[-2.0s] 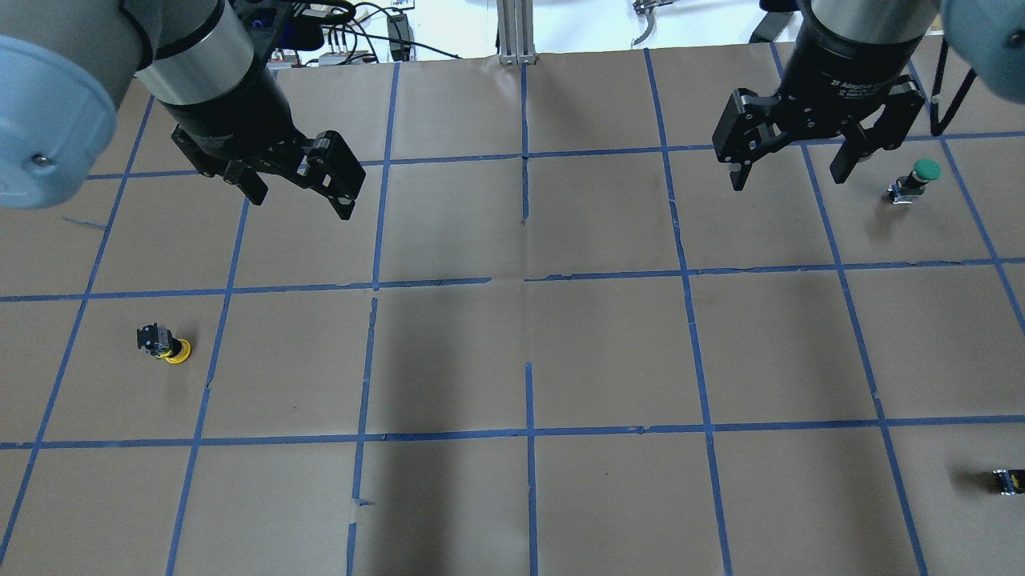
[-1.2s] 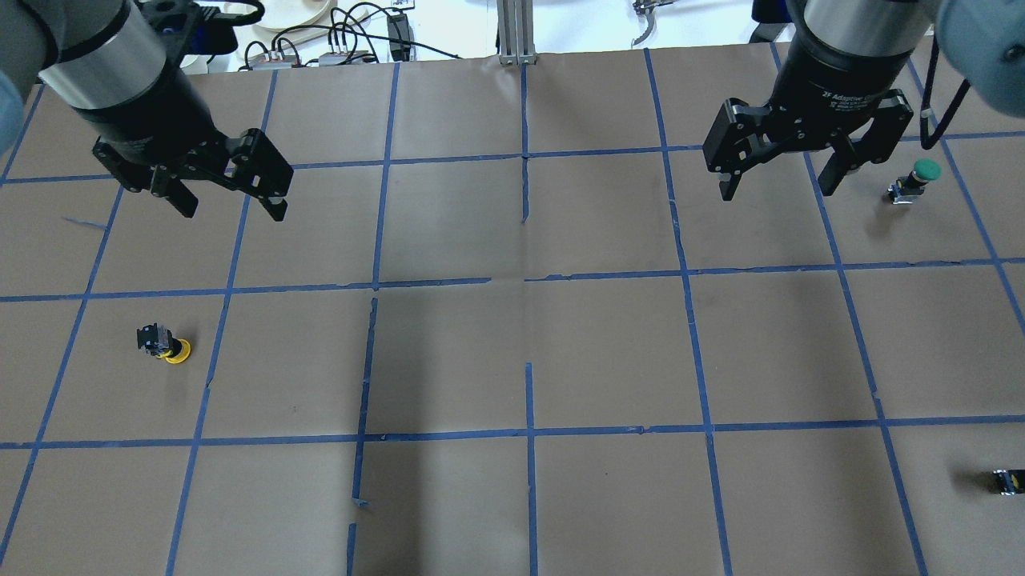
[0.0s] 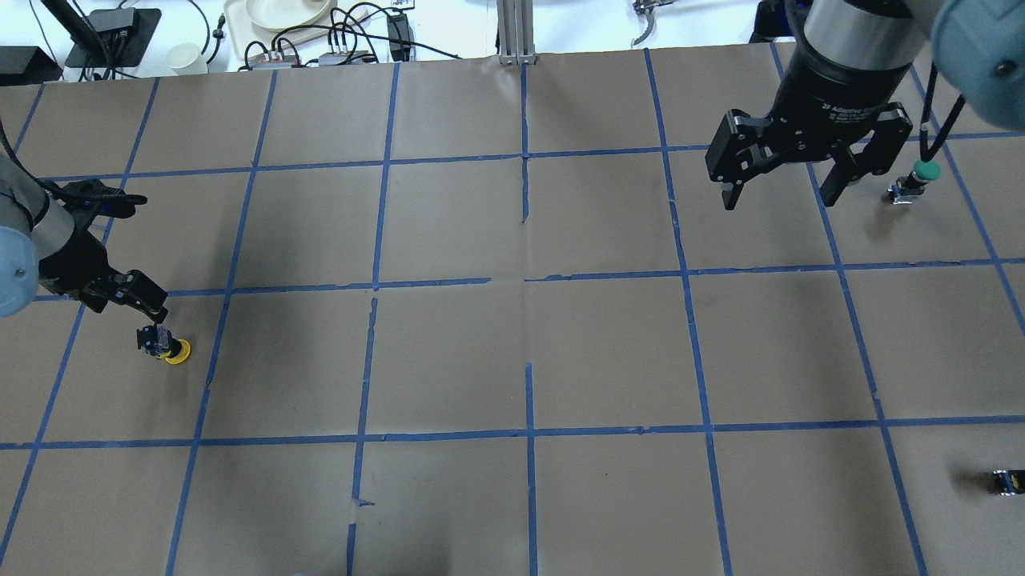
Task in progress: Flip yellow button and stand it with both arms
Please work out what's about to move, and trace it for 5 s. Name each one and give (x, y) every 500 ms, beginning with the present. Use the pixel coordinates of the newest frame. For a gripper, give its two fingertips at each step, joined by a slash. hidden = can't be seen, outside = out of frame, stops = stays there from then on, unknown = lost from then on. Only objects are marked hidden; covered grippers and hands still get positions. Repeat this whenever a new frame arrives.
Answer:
yellow push button: (163, 344) (163, 344) (165, 342) (225, 327) (310, 306) (394, 285) (469, 251) (538, 218) (548, 190) (575, 167) (591, 152)
robot's left gripper: (106, 308)/(162, 317) (126, 330)/(177, 336) (139, 343)/(180, 347) (156, 335)/(175, 338) (259, 299)/(276, 306) (381, 286)/(397, 295) (506, 266)/(522, 263) (535, 236)/(538, 221) (554, 207)/(548, 190) (583, 191)/(573, 174) (599, 172)/(590, 154)
robot's right gripper: (731, 202)/(822, 200) (733, 200)/(824, 198) (733, 198)/(825, 196) (734, 195)/(825, 192) (733, 188)/(824, 186) (733, 184)/(822, 191) (739, 177)/(826, 195) (726, 151)/(802, 195) (697, 116)/(752, 188) (650, 102)/(690, 186) (617, 99)/(655, 186)

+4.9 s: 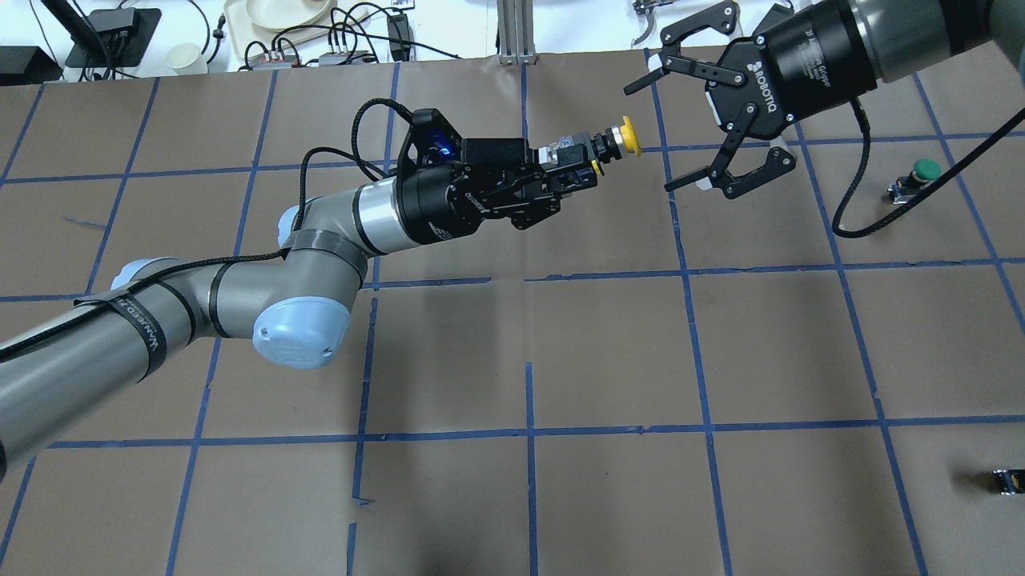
yellow push button: (589, 152) (595, 152) (597, 156) (597, 158) (605, 156) (658, 164) (769, 186) (878, 217) (938, 245) (951, 267) (961, 288)
robot's left gripper: (598, 174)/(588, 157) (604, 173)/(595, 155) (605, 180)/(596, 161) (605, 180)/(597, 162) (604, 190)/(587, 154) (583, 193)/(582, 131) (520, 172)/(566, 115) (406, 218)/(471, 186) (386, 232)/(454, 202) (386, 236)/(454, 205) (371, 246)/(442, 218)
robot's right gripper: (627, 95)/(664, 183) (604, 101)/(643, 189) (606, 110)/(641, 187) (610, 133)/(629, 176) (611, 133)/(628, 171) (663, 125)/(680, 162) (780, 150)/(801, 180) (882, 211)/(912, 221) (951, 223)/(981, 215) (973, 259)/(1001, 247) (969, 284)/(996, 276)

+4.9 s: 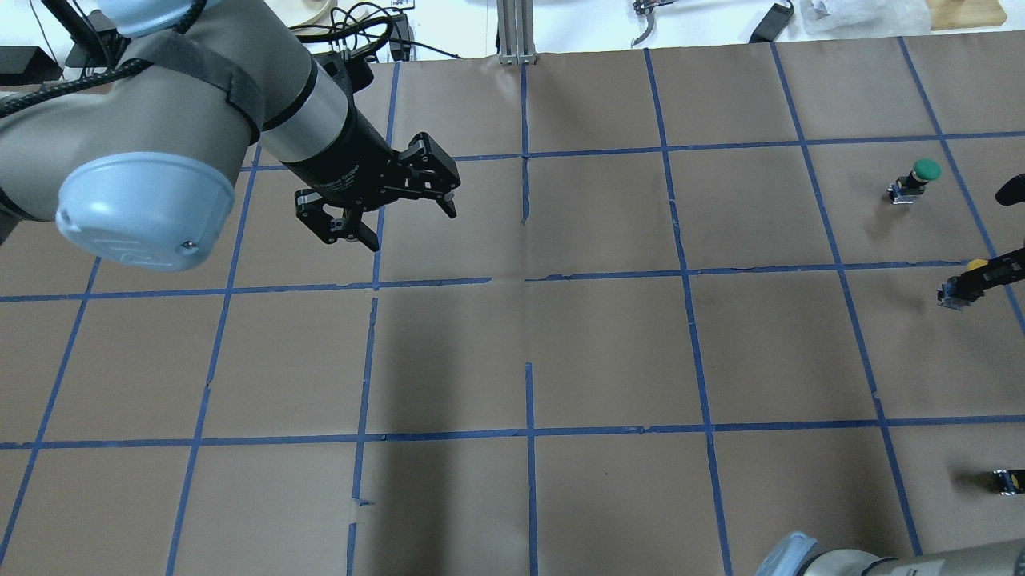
yellow push button: (963, 285) (956, 300) (955, 305) stops
robot's left gripper: (379, 244)/(448, 214) (320, 243)/(396, 225) (273, 238)/(352, 220) (264, 238)/(344, 222) stops
robot's right gripper: (969, 281)/(996, 271) (961, 297)/(987, 289) (959, 303)/(984, 295) (954, 307)/(1003, 291) (975, 285)/outside (950, 217)/outside (817, 233)/(912, 231) (754, 258)/(847, 258) (749, 260)/(842, 260) (766, 261)/(860, 259) (744, 259)/(837, 256)

